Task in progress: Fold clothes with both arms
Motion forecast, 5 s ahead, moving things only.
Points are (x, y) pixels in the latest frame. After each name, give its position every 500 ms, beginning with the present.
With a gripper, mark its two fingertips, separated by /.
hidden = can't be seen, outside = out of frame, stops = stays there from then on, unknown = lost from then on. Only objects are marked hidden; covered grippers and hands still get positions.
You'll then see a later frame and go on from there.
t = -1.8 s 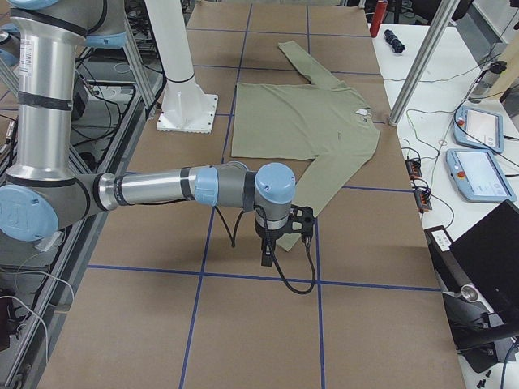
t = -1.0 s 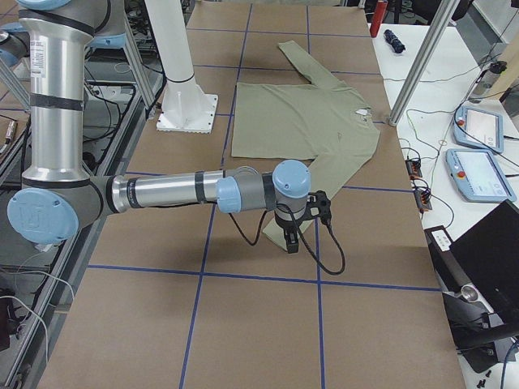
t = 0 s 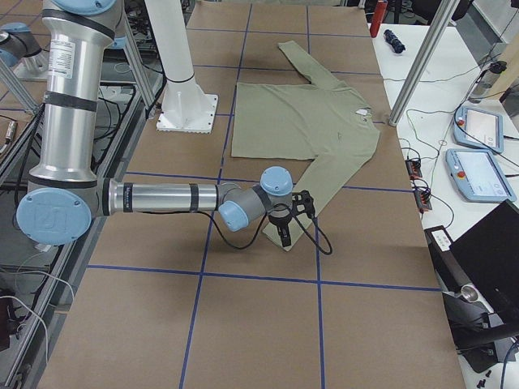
robot's right gripper: (279, 220)/(285, 242) (280, 223)/(285, 245) (280, 228)/(285, 250) (277, 229)/(282, 251) (276, 231)/(280, 250) (276, 231)/(280, 246) (279, 237)/(279, 238) (286, 228)/(286, 229) (314, 196)/(314, 197) (331, 152)/(331, 153) (338, 109)/(339, 110)

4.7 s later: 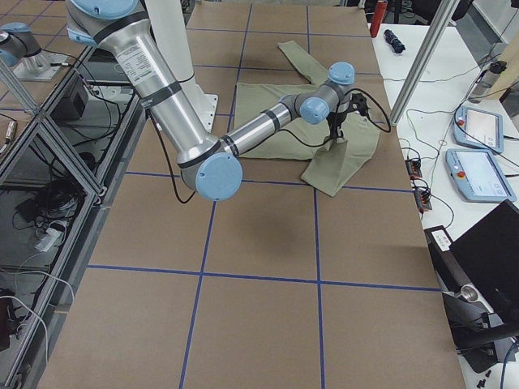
robot's left gripper: outside outside outside/(299, 0) outside/(299, 0) outside/(299, 1) outside/(300, 1) outside/(300, 0) outside/(302, 3) (304, 16)/(303, 22) (293, 28)/(295, 34) (285, 37)/(288, 43)
robot's right gripper: (332, 139)/(333, 139) (340, 96)/(341, 97) (325, 74)/(325, 75) (311, 77)/(311, 77) (313, 84)/(313, 84) (314, 74)/(316, 76) (311, 65)/(316, 76) (310, 69)/(315, 80) (311, 86)/(313, 98) (313, 121)/(314, 135) (310, 140)/(315, 155)

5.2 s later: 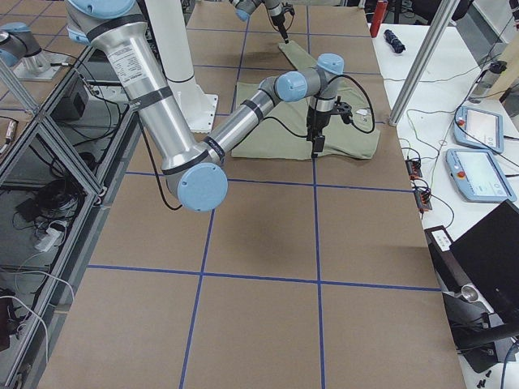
robot's left gripper: (284, 37)/(287, 44) (284, 40)/(287, 47) (285, 42)/(287, 47) (285, 43)/(287, 47) (286, 44)/(286, 44) (290, 48)/(290, 48) (308, 57)/(308, 57) (326, 67)/(326, 67) (315, 95)/(315, 95) (310, 108)/(310, 108) (307, 114)/(313, 115)
robot's right gripper: (309, 142)/(313, 157) (308, 141)/(312, 157) (307, 140)/(312, 155) (306, 139)/(311, 154) (306, 141)/(311, 156) (302, 146)/(307, 162) (296, 167)/(302, 184) (290, 182)/(296, 201) (289, 182)/(295, 201) (290, 181)/(296, 200) (292, 178)/(298, 197)

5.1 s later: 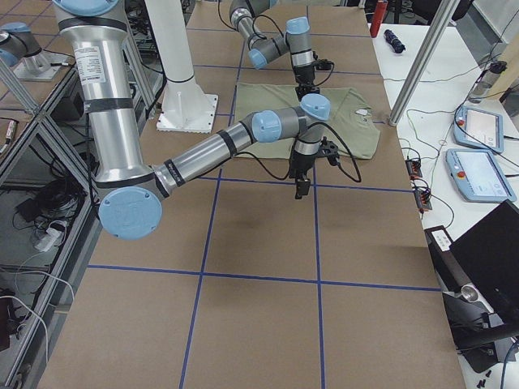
robot's left gripper: (306, 113)/(313, 115) (303, 100)/(310, 103) (296, 78)/(298, 83) (289, 62)/(289, 68) (287, 59)/(287, 65) (287, 59)/(287, 65) (287, 59)/(287, 65) (287, 59)/(287, 65) (287, 59)/(287, 65) (286, 59)/(287, 65) (273, 67)/(273, 74)
robot's right gripper: (292, 178)/(298, 197) (294, 173)/(300, 192) (288, 158)/(291, 176) (262, 146)/(260, 163) (241, 141)/(238, 157) (237, 144)/(235, 159) (237, 146)/(234, 160) (236, 151)/(235, 161) (235, 153)/(235, 159) (236, 152)/(236, 152) (239, 146)/(238, 147)

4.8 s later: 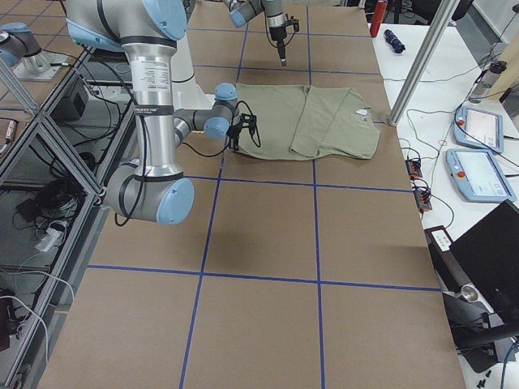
olive green long-sleeve shirt: (304, 122) (305, 122) (305, 122) (306, 122) (306, 122) (306, 122) (300, 120) (294, 118) (287, 117) (289, 117) (299, 117)
robot's left gripper: (282, 61)/(282, 68) (258, 75)/(259, 83) (244, 80)/(246, 89) (240, 82)/(242, 91) (240, 84)/(241, 92) (240, 87)/(241, 91) (240, 85)/(240, 86) (232, 75)/(232, 75) (217, 65)/(217, 66) (238, 65)/(238, 65) (271, 58)/(271, 59)
robot's right gripper: (237, 149)/(237, 149) (240, 144)/(240, 145) (242, 144)/(241, 145) (242, 144)/(242, 145) (243, 144)/(242, 145) (244, 144)/(244, 145) (244, 144)/(244, 144) (230, 138)/(230, 138) (214, 130)/(214, 131) (239, 128)/(239, 129) (285, 123)/(285, 124)

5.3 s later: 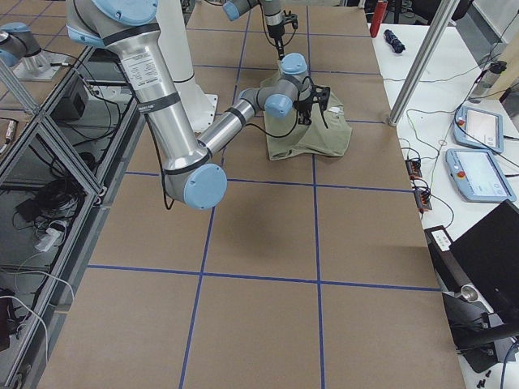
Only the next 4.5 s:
robot's left gripper: (282, 60)/(282, 60) (298, 65)/(298, 65) (317, 74)/(317, 75) (323, 77)/(323, 77) (324, 77)/(324, 78) (324, 78)/(324, 78) (325, 77)/(325, 78) (324, 69)/(329, 77) (320, 66)/(325, 73) (318, 64)/(322, 71)
robot's right gripper: (308, 123)/(308, 124) (327, 125)/(327, 126) (335, 135)/(334, 136) (337, 139)/(336, 140) (340, 139)/(340, 140) (341, 138)/(341, 138) (340, 134)/(340, 136) (338, 128)/(333, 141) (308, 134)/(303, 149) (288, 148)/(284, 162)

